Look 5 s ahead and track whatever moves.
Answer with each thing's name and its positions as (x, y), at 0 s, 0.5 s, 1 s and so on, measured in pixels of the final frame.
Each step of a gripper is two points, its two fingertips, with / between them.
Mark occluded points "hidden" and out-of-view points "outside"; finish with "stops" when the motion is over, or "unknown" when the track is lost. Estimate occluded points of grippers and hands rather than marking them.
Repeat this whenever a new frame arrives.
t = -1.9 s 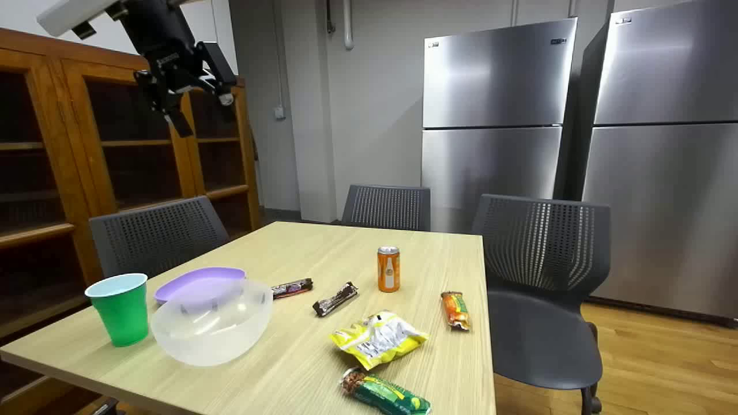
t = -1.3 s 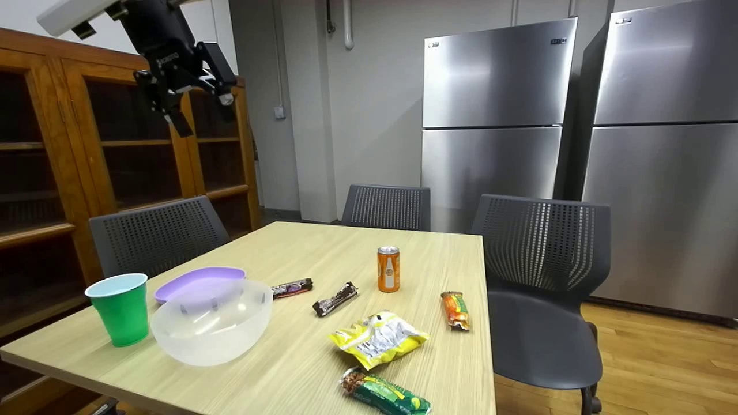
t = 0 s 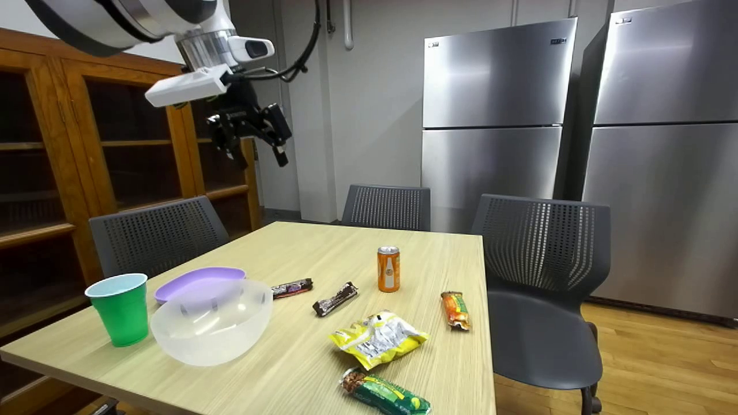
gripper: (283, 162)/(245, 168) (298, 197)/(263, 198) (299, 218)/(267, 218) (300, 217)/(269, 218) (301, 223)/(271, 222) (294, 252)/(266, 246) (292, 273)/(267, 265) (293, 285)/(269, 277) (292, 291)/(268, 283) (292, 294)/(273, 288) (287, 292)/(281, 291)

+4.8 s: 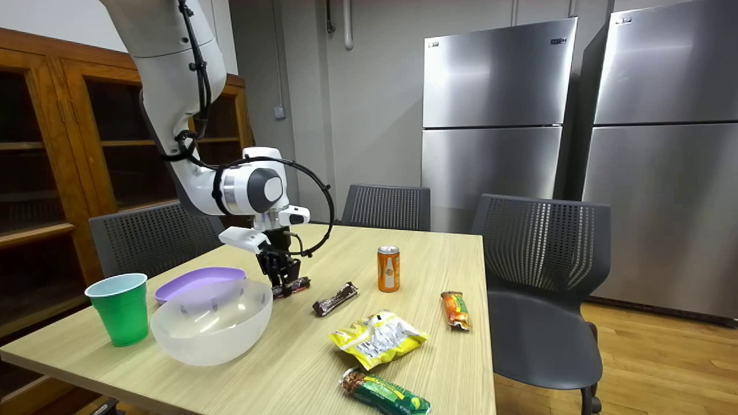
dark candy bar with red end: (287, 287) (278, 276) (263, 263) (235, 248) (218, 252) (202, 257) (196, 266) (191, 275) (193, 284) stops
gripper: (289, 294)/(278, 291) (284, 288)/(280, 287) (271, 264)/(267, 263) (242, 250)/(237, 250) (216, 250)/(210, 250) (208, 257)/(203, 257) (203, 269)/(198, 269) (196, 275)/(191, 275) (202, 276)/(186, 277) (215, 261)/(180, 263) (237, 249)/(202, 250)

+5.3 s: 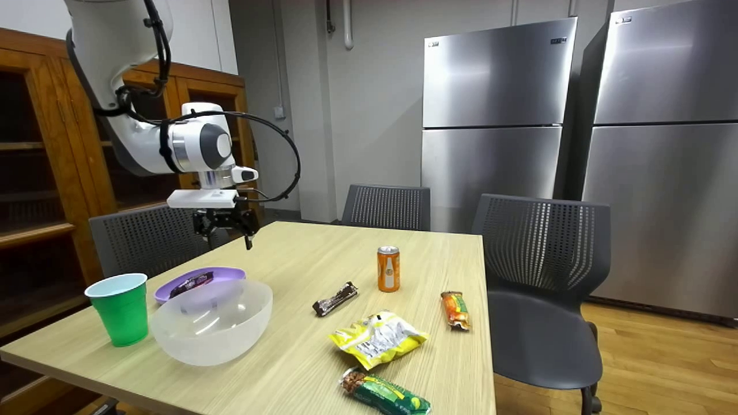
brown and white candy bar: (336, 300) (336, 300) (336, 300) (336, 300) (336, 300) (336, 300) (336, 300) (336, 300) (338, 301) (340, 297) (329, 275)
gripper: (249, 247)/(215, 249) (248, 249)/(214, 250) (275, 245)/(244, 245) (299, 245)/(270, 244) (323, 258)/(295, 254) (337, 276)/(309, 271) (337, 301)/(311, 294) (342, 305)/(318, 297) (351, 306)/(333, 301) (346, 305)/(342, 303) (337, 281)/(334, 280)

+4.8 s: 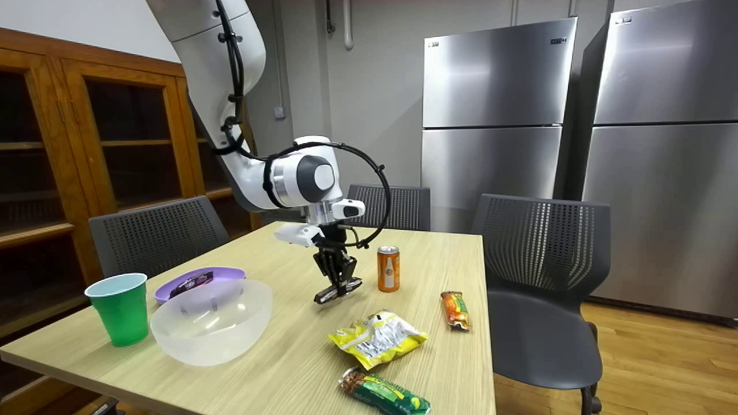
brown and white candy bar: (338, 289) (316, 255) (286, 242) (255, 231) (238, 241) (222, 251) (209, 261) (201, 276) (208, 278) (216, 280) (218, 281)
gripper: (343, 295)/(339, 294) (322, 259)/(319, 258) (291, 232)/(287, 231) (260, 233)/(255, 232) (244, 246)/(240, 246) (227, 252)/(222, 252) (215, 263)/(210, 262) (208, 272)/(203, 271) (217, 267)/(195, 268) (235, 248)/(199, 251) (257, 239)/(221, 241)

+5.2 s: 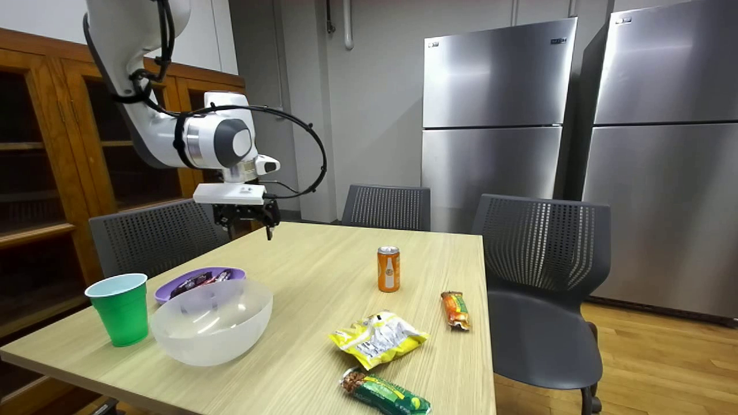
gripper: (269, 237)/(235, 238) (305, 241)/(273, 239) (341, 247)/(309, 245) (353, 256)/(321, 253) (353, 256)/(320, 253) (353, 256)/(320, 253) (360, 253)/(327, 250) (362, 262)/(327, 258) (375, 268)/(336, 265) (396, 277)/(351, 278) (395, 278)/(350, 280)

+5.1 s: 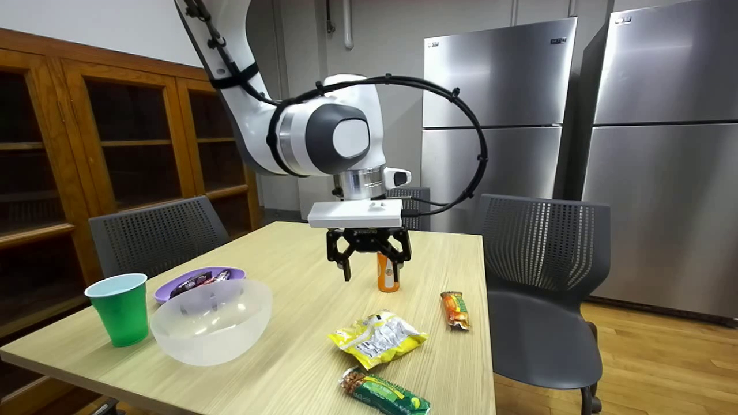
yellow chip bag: (378, 339) (378, 339) (378, 339) (378, 339) (379, 338) (380, 337) (376, 319) (368, 286) (340, 262) (289, 253) (249, 250)
gripper: (395, 279)/(350, 281) (397, 298)/(351, 299) (396, 321)/(349, 323) (395, 334)/(348, 336) (385, 340)/(359, 341) (376, 336)/(373, 336) (378, 323)/(377, 323) (373, 285)/(372, 285) (340, 259)/(339, 260) (284, 246)/(283, 246) (238, 251)/(237, 251)

